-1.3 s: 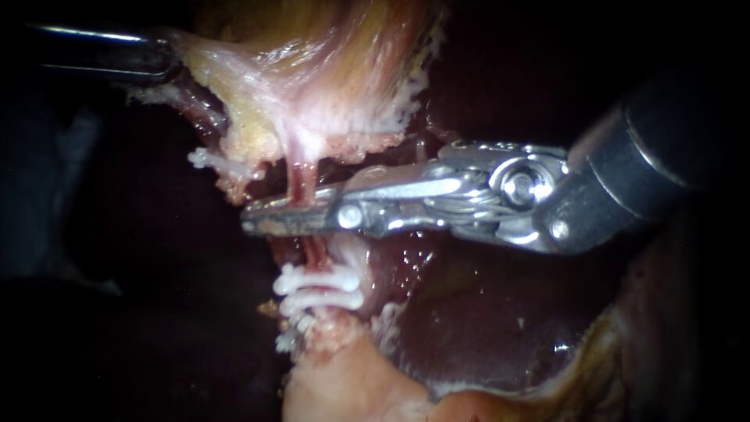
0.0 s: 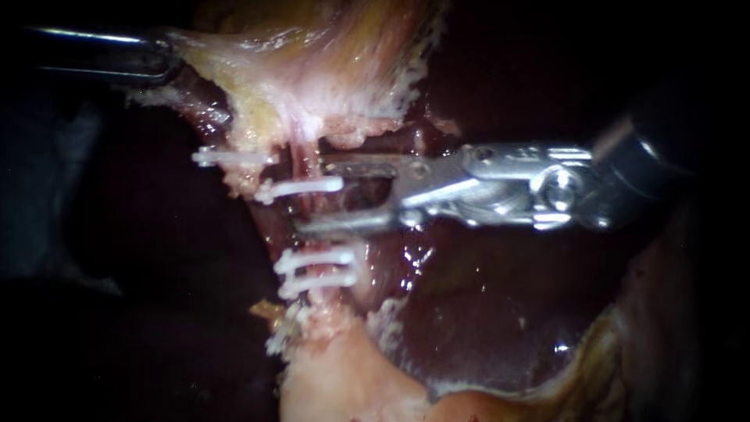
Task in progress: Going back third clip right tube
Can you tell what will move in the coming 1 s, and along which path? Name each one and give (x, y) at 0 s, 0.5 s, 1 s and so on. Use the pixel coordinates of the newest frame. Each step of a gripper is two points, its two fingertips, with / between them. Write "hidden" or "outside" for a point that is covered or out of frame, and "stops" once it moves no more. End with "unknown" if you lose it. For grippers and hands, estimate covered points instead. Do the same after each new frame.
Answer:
white surgical clip: (299, 188) (299, 188) (332, 195)
yellowish gallbladder with tube: (305, 61) (305, 61) (330, 68)
left gripper: (182, 47)/(178, 75) (182, 48)/(178, 76) (220, 73)/(213, 102)
right gripper: (323, 163)/(295, 227) (427, 196)/(423, 277) (437, 199)/(436, 280)

